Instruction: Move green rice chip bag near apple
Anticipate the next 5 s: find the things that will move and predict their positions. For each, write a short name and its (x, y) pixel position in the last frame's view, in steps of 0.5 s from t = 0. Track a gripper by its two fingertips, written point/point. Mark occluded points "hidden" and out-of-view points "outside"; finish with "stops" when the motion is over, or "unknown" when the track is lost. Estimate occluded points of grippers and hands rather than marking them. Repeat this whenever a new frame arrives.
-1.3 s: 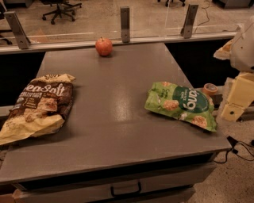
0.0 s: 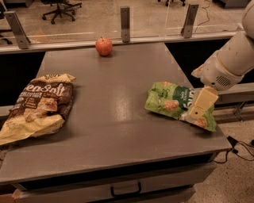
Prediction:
green rice chip bag: (181, 105) (181, 106) (179, 104) (183, 82) (188, 64) (177, 51) (165, 45) (154, 42) (147, 44) (144, 49) (142, 49)
robot gripper: (189, 121)/(192, 74) (182, 116)/(187, 85) (179, 111)/(184, 91) (185, 85)/(189, 71) (191, 68)/(196, 54) (181, 56)/(185, 41) (169, 49)/(173, 37) (158, 46)/(161, 36) (150, 49)/(153, 38) (145, 53)/(148, 42) (142, 53)/(146, 43)

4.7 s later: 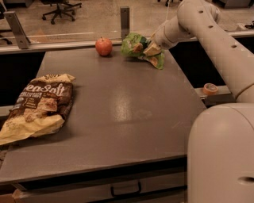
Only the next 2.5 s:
green rice chip bag: (143, 49) (141, 50) (137, 51) stops
robot gripper: (144, 53)/(147, 43) (141, 55)/(144, 42) (135, 59)/(139, 40) (139, 55)/(145, 26) (143, 52)/(151, 11) (146, 50)/(155, 2)

